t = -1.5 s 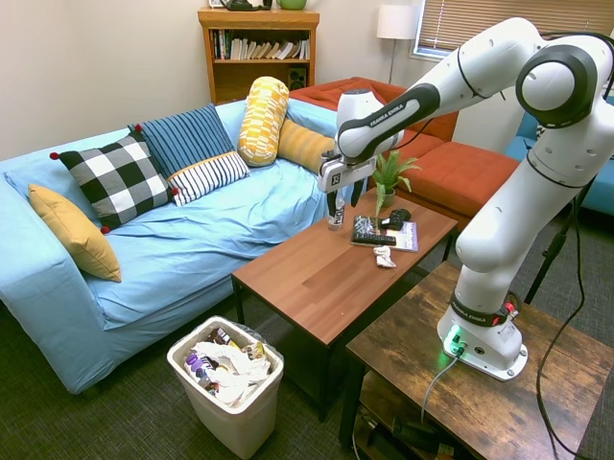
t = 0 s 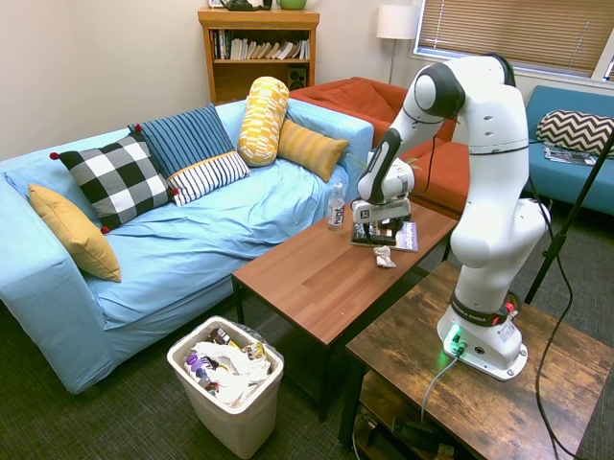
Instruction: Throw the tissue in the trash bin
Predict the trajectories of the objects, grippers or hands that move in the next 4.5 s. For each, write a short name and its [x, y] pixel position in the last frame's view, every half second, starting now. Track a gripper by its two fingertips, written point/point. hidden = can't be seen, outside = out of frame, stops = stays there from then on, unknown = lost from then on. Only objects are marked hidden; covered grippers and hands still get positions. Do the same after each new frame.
crumpled white tissue: [384, 257] [384, 257] [384, 257] [382, 256] [382, 249] [343, 219] [280, 237] [247, 259] [236, 282] [226, 301]
robot gripper: [368, 241]/[393, 238] [369, 249]/[392, 245] [369, 257]/[392, 253] [374, 262]/[387, 258] [373, 253]/[382, 248] [337, 222]/[345, 217] [273, 240]/[280, 234] [239, 263]/[246, 256] [227, 287]/[235, 279] [217, 306]/[225, 297]

